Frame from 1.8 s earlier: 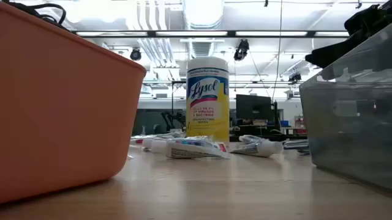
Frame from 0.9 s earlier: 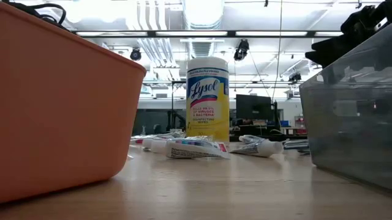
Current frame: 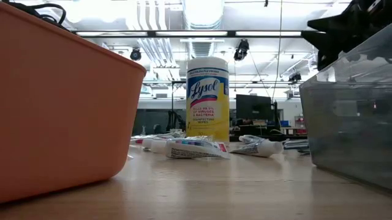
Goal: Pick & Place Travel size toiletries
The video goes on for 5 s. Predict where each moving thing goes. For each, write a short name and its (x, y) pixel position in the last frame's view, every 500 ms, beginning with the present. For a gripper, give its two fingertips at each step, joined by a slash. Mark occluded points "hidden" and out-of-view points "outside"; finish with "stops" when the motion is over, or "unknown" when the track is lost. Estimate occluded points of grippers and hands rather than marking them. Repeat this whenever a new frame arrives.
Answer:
robot's right gripper: (307, 27)/(302, 35) (280, 49)/(279, 54) (271, 64)/(275, 65) (265, 85)/(269, 86) (268, 102)/(275, 102) (255, 109)/(263, 109) (253, 126)/(260, 125) (255, 133)/(262, 131) (250, 132)/(257, 132) (244, 134)/(252, 135) (245, 139)/(254, 139)

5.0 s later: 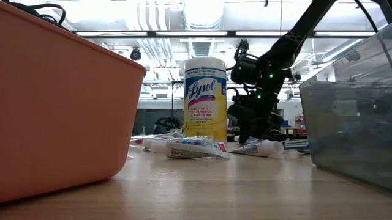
small white toothpaste tube: (251, 141) (254, 137) (257, 133) (276, 108) (288, 86) (295, 67) hidden (381, 25) (377, 42) (374, 54) (370, 57)
robot's right gripper: (245, 139)/(254, 139) (254, 139)/(258, 139) (265, 132)/(266, 132) (282, 108)/(283, 108) (291, 88)/(292, 89) (301, 70)/(301, 72) (358, 12)/(353, 18) outside outside outside outside

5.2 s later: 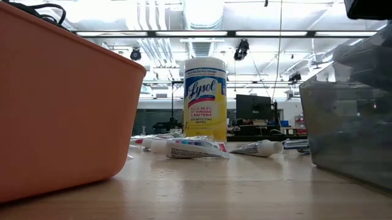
small white toothpaste tube: (366, 62) (371, 48) (363, 82) hidden hidden hidden hidden hidden hidden hidden hidden
robot's right gripper: outside outside outside outside (354, 9)/(326, 28) outside/(317, 5) outside/(333, 11) (372, 2)/(347, 12) (367, 22)/(344, 29) (338, 35)/(324, 40) (323, 42)/(313, 47)

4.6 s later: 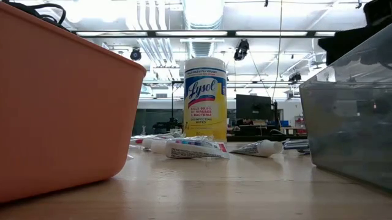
pink and white toothbrush in clear wrapper: (145, 141) (145, 141) (145, 141) (145, 141) (145, 141) (145, 141) (145, 141) (141, 142) (137, 141) (129, 137) (127, 115)
robot's left gripper: (113, 72)/(108, 70) (113, 72)/(108, 70) (116, 58)/(112, 53) (121, 50)/(120, 46) (136, 70)/(135, 70) (156, 101)/(155, 102) (161, 121)/(159, 122) (154, 135)/(151, 136) (153, 123)/(150, 123) (143, 115)/(143, 115) (135, 102)/(135, 102)
robot's right gripper: (332, 38)/(319, 43) (323, 42)/(313, 48) (323, 47)/(313, 52) stops

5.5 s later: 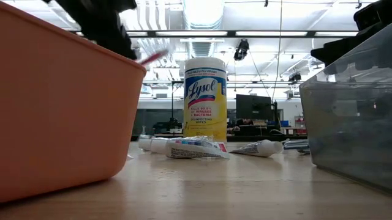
pink and white toothbrush in clear wrapper: (133, 66) (121, 32) (96, 9) (89, 9) (92, 12) (96, 15) (99, 20) (105, 41) (111, 68) stops
robot's left gripper: (146, 45)/(146, 45) (138, 9)/(138, 9) outside outside (130, 2)/(130, 1) outside outside outside outside (117, 9)/(111, 1) (119, 50)/(116, 47)

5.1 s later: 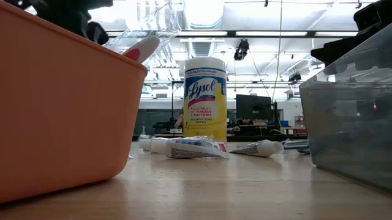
robot's left gripper: (116, 56)/(114, 54) (97, 95)/(95, 96) (97, 108)/(94, 110) (97, 119)/(95, 120) (97, 132)/(94, 135) (101, 136)/(100, 137) (109, 133)/(109, 133) (142, 112)/(142, 112) (138, 113)/(136, 114) (126, 124)/(124, 127) (117, 132)/(114, 136)

